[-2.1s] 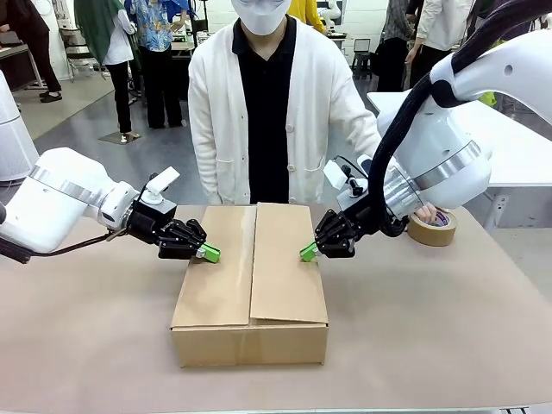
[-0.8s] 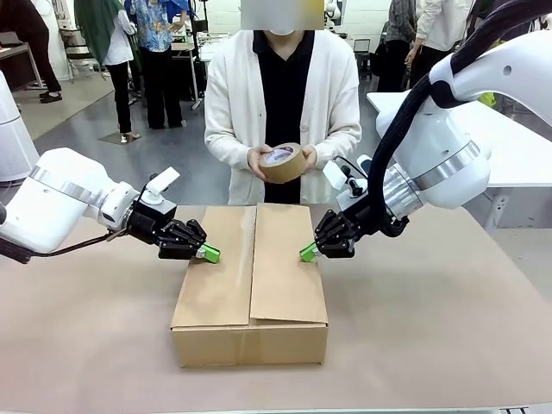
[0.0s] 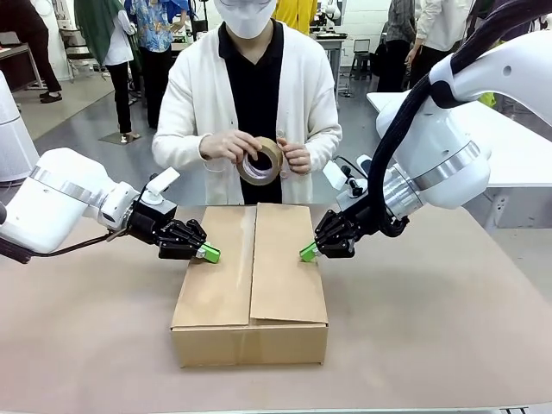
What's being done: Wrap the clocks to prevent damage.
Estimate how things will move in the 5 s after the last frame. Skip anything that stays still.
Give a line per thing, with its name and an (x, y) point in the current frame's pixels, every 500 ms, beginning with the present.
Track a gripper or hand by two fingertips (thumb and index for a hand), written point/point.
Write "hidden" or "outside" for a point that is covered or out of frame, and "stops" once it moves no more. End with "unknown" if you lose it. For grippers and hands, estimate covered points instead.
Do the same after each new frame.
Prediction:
brown tape roll: (260, 161) (260, 162) (259, 174) (256, 202) (255, 228) (254, 234) (252, 233) (251, 229) (251, 216) (254, 198) (254, 182)
hand on the left: (254, 144)/(261, 148) (254, 149)/(260, 158) (256, 163)/(260, 176) (253, 224)/(254, 241) (253, 291)/(250, 307) (254, 316)/(251, 332) (255, 326)/(254, 342) (267, 323)/(258, 344) (283, 308)/(262, 340) (284, 304)/(262, 342) (283, 303)/(263, 342)
hand on the right: (278, 139)/(282, 149) (262, 135)/(268, 151) (254, 145)/(263, 160) (250, 171)/(262, 187) (250, 200)/(267, 218) (250, 212)/(269, 229) (250, 214)/(268, 229) (248, 206)/(265, 221) (247, 190)/(261, 205) (248, 175)/(264, 191) (252, 161)/(263, 173)

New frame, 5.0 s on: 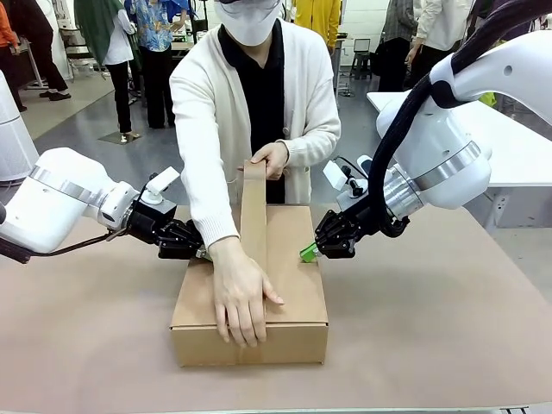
brown tape roll: (254, 182) (256, 193) (257, 201) (258, 204) (259, 206) (303, 209) (410, 217) (453, 220) stops
hand on the left: (283, 303)/(263, 342) (282, 304)/(264, 341) (279, 282)/(266, 314) (272, 224)/(270, 246) (268, 202)/(273, 217) (266, 204)/(275, 216) (263, 206)/(273, 216) outside outside outside outside
hand on the right: (252, 161)/(263, 173) (255, 181)/(265, 190) (257, 193)/(266, 201) (260, 194)/(266, 203) (258, 195)/(268, 205) (294, 198)/(309, 207) (391, 203)/(406, 210) outside outside outside outside
robot's left gripper: (219, 258)/(219, 257) (219, 258)/(219, 257) (219, 258)/(219, 257) (219, 258)/(219, 257) (219, 258)/(219, 258) (219, 258)/(219, 258) (219, 258)/(219, 258) (219, 258)/(219, 258) (219, 258)/(219, 258) (202, 240)/(209, 233) (129, 176)/(145, 167)
robot's right gripper: (302, 258)/(302, 258) (302, 258)/(302, 258) (302, 258)/(302, 258) (302, 258)/(302, 258) (302, 258)/(302, 258) (302, 258)/(302, 258) (302, 258)/(302, 258) (302, 258)/(302, 258) (302, 258)/(302, 258) (305, 245)/(306, 248) (350, 160)/(355, 171)

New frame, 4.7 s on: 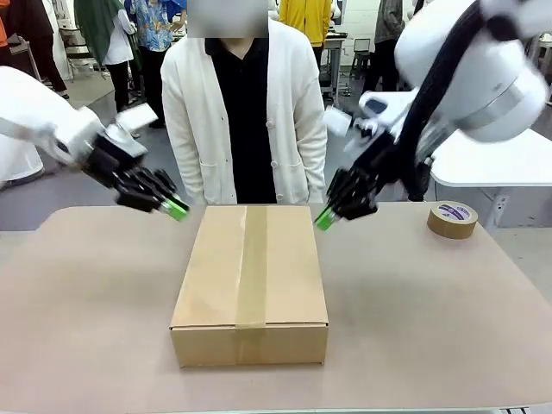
cardboard box: (250, 286) (250, 286) (250, 276) (250, 250) (256, 215) (316, 180) (375, 149) (412, 131) (443, 132) (472, 135) (484, 135)
hand on the left: outside outside (196, 205)/(190, 228) (206, 186)/(196, 209) (218, 161)/(206, 180) (258, 140)/(257, 165) (318, 126)/(332, 142) (371, 119)/(393, 132) (418, 123)/(438, 135) (452, 127)/(471, 137) (464, 130)/(482, 140)
hand on the right: outside outside (318, 203)/(326, 236) (307, 187)/(319, 214) (301, 162)/(316, 182) (326, 134)/(342, 149) (353, 112)/(367, 121) (367, 102)/(383, 106) (389, 105)/(401, 106) (414, 108)/(428, 108) (426, 112)/(439, 110)
robot's left gripper: (167, 216)/(186, 200) (92, 162)/(119, 149) (11, 145)/(57, 126) (8, 149)/(53, 129) (8, 148)/(53, 128) (10, 144)/(48, 123) outside/(24, 135) outside/(14, 132) outside outside outside
robot's right gripper: (319, 217)/(323, 226) (371, 134)/(377, 147) (414, 134)/(421, 148) (417, 135)/(424, 150) (416, 135)/(423, 150) (424, 126)/(434, 147) (467, 104)/(485, 134) (477, 108)/(494, 139) (499, 86)/(526, 106) outside (547, 97)/outside

